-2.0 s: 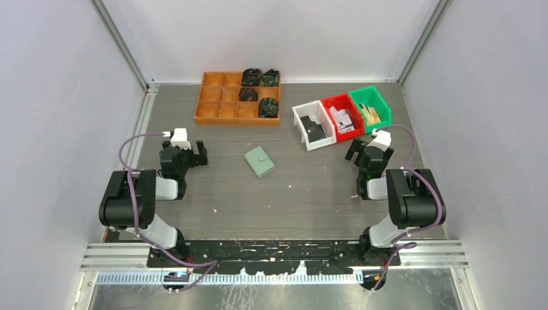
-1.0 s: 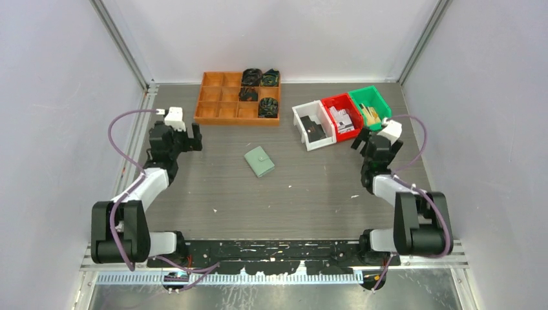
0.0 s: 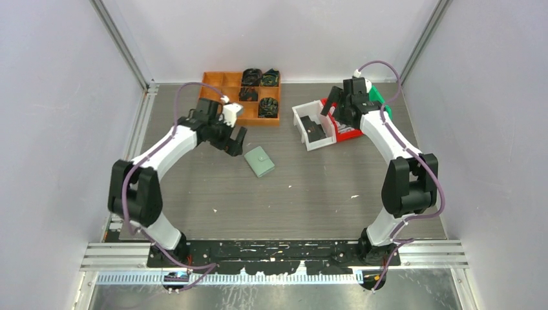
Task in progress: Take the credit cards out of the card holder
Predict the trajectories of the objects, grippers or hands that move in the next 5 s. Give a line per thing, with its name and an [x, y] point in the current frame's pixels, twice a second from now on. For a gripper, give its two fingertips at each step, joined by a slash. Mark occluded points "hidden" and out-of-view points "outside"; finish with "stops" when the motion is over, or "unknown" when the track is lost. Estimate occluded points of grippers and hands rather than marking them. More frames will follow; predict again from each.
pale green card holder: [259, 161] [259, 161] [259, 161] [259, 161] [259, 161] [262, 172] [257, 187] [253, 194] stops
white bin: [314, 125] [314, 125] [314, 125] [314, 125] [314, 125] [314, 125] [314, 125] [314, 125] [314, 125] [313, 126] [304, 133]
red bin: [342, 117] [342, 117] [342, 117] [342, 117] [342, 117] [342, 117] [342, 117] [342, 117] [342, 117] [344, 122] [337, 134]
green bin: [370, 109] [370, 109] [370, 109] [370, 109] [370, 109] [370, 109] [370, 109] [370, 109] [370, 109] [373, 117] [369, 134]
robot's left gripper: [222, 141]/[241, 152] [243, 144]/[255, 153] [253, 152]/[258, 156] [250, 150]/[260, 160] [249, 145]/[257, 154] [256, 155]/[257, 157] [254, 173]/[255, 174] [245, 178]/[249, 186] [236, 145]/[249, 158] [224, 153]/[239, 168] [222, 156]/[236, 170]
robot's right gripper: [324, 114]/[346, 123] [327, 116]/[348, 123] [325, 116]/[345, 124] [323, 116]/[344, 123] [321, 116]/[342, 123] [319, 118]/[338, 124] [316, 125]/[331, 129] [314, 130]/[328, 133] [324, 109]/[341, 112] [325, 121]/[334, 123] [315, 138]/[322, 138]

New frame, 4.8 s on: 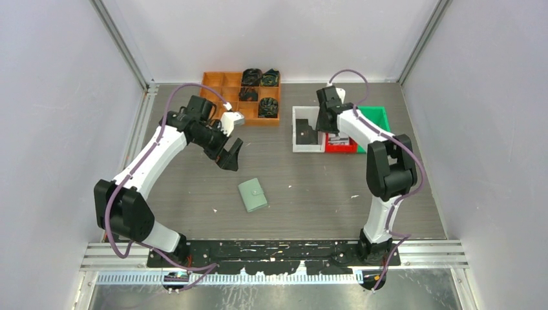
pale green card holder: [253, 194] [253, 194] [253, 194] [253, 194] [253, 194] [253, 194] [253, 194] hidden hidden [242, 177] [242, 176]
white bin: [308, 129] [296, 142] [286, 153] stops
red bin: [341, 130] [329, 143] [320, 154] stops
green bin: [372, 130] [362, 144] [355, 155] stops
robot's left gripper: [223, 154]/[237, 168] [222, 158]/[235, 173] [220, 160]/[234, 175] [204, 155]/[222, 162] [199, 153]/[218, 160] [201, 154]/[219, 160] [202, 153]/[219, 159] [204, 156]/[221, 160] [208, 159]/[225, 159] [210, 155]/[225, 151] [198, 156]/[212, 150]
robot's right gripper: [321, 131]/[328, 132] [310, 153]/[316, 153] [291, 148]/[311, 149] [244, 179]/[269, 172] [236, 200]/[259, 189] [244, 200]/[266, 190] [243, 202]/[265, 194] [246, 201]/[265, 194] [239, 178]/[258, 170] [225, 160]/[251, 151] [231, 158]/[256, 152]

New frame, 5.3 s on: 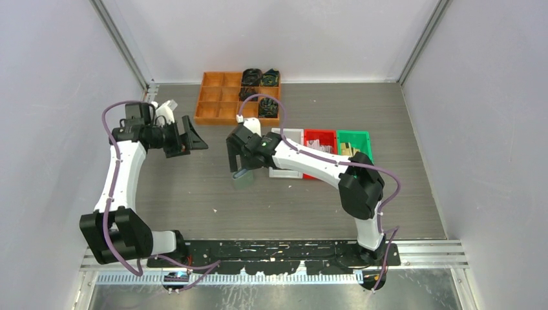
pale green card holder: [242, 176] [242, 176] [242, 176] [241, 177] [239, 166] [232, 124] [219, 111] [216, 112] [213, 114] [213, 117] [216, 127]
robot's left gripper: [190, 152]/[207, 146] [188, 150]/[206, 147] [187, 149]/[205, 146] [186, 148]/[205, 146] [187, 150]/[205, 148] [199, 135]/[207, 126] [209, 131]/[211, 120] [209, 125]/[209, 120] [208, 126]/[208, 121] [206, 125]/[206, 122] [205, 129]/[206, 128]
robot's right gripper: [237, 167]/[261, 163] [227, 158]/[253, 161] [235, 168]/[260, 172] [234, 170]/[252, 175] [242, 171]/[248, 174] [236, 117]/[240, 120] [224, 107]/[226, 110] [217, 111]/[218, 114] [217, 114]/[218, 117] [217, 116]/[218, 119] [227, 112]/[229, 122]

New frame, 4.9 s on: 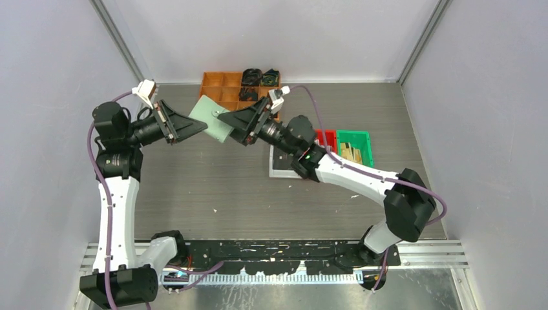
pale green card holder: [213, 118] [230, 168] [228, 183] [226, 189] [228, 191] [229, 183] [230, 166] [227, 161] [226, 163] [225, 167] [226, 169]
robot's left gripper: [205, 126]/[205, 124] [220, 167]/[222, 170] [220, 181]/[222, 184] [218, 187]/[219, 191] [219, 189]/[220, 193] [220, 187]/[220, 192] [222, 182]/[227, 194] [226, 173]/[229, 183] [225, 177]/[226, 181] [223, 181]/[224, 185] [222, 177]/[225, 188]
robot's right gripper: [219, 115]/[221, 126] [232, 135]/[239, 135] [231, 175]/[235, 167] [228, 184]/[233, 172] [229, 183]/[232, 169] [225, 182]/[226, 178] [235, 157]/[237, 153] [228, 150]/[231, 147] [228, 150]/[234, 144] [231, 157]/[232, 154] [233, 159]/[233, 158]

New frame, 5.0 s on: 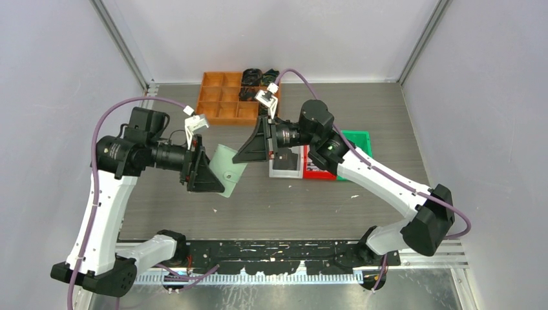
pale green card holder: [226, 170] [222, 160] [218, 151] [212, 143] [211, 145] [212, 146] [214, 146] [214, 145] [219, 147] [223, 151] [225, 155]
robot's left gripper: [222, 177]/[225, 188] [221, 180]/[222, 184] [206, 163]/[211, 166] [202, 156]/[207, 159] [204, 159]/[209, 162] [203, 160]/[208, 163] [203, 160]/[208, 163] [204, 157]/[210, 161] [212, 159]/[216, 163] [216, 165]/[219, 170] [216, 169]/[219, 174]
robot's right gripper: [233, 159]/[233, 158] [237, 155]/[238, 152] [244, 137]/[260, 137] [216, 153]/[229, 153] [211, 149]/[223, 150] [215, 151]/[216, 151] [219, 152]/[219, 152] [233, 154]/[233, 154] [233, 150]/[253, 148] [230, 160]/[236, 159] [237, 170]/[239, 168]

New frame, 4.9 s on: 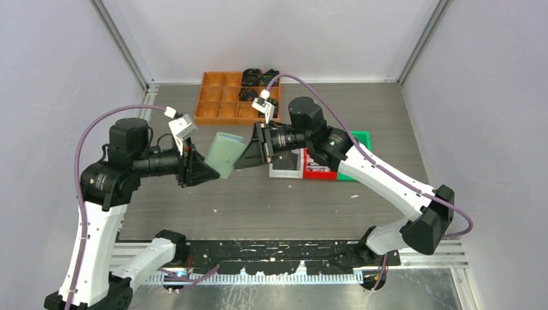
pale green card holder: [225, 155] [226, 156] [226, 158] [225, 162] [249, 173] [240, 172] [237, 192] [230, 198] [223, 198] [219, 199] [218, 206]
robot's left gripper: [216, 168]/[219, 173] [217, 171]/[219, 176] [218, 172]/[220, 177] [211, 161]/[222, 175] [207, 165]/[220, 180] [205, 171]/[216, 190] [205, 171]/[212, 186] [219, 177]/[222, 193] [216, 185]/[220, 207] [214, 172]/[223, 202] [219, 176]/[224, 205]
robot's right gripper: [234, 167]/[237, 166] [242, 175]/[249, 169] [237, 165]/[241, 162] [236, 163]/[236, 163] [238, 169]/[238, 169] [238, 173]/[238, 173] [243, 192]/[243, 192] [224, 198]/[224, 198] [213, 194]/[213, 194] [207, 197]/[207, 196] [207, 200]/[207, 200]

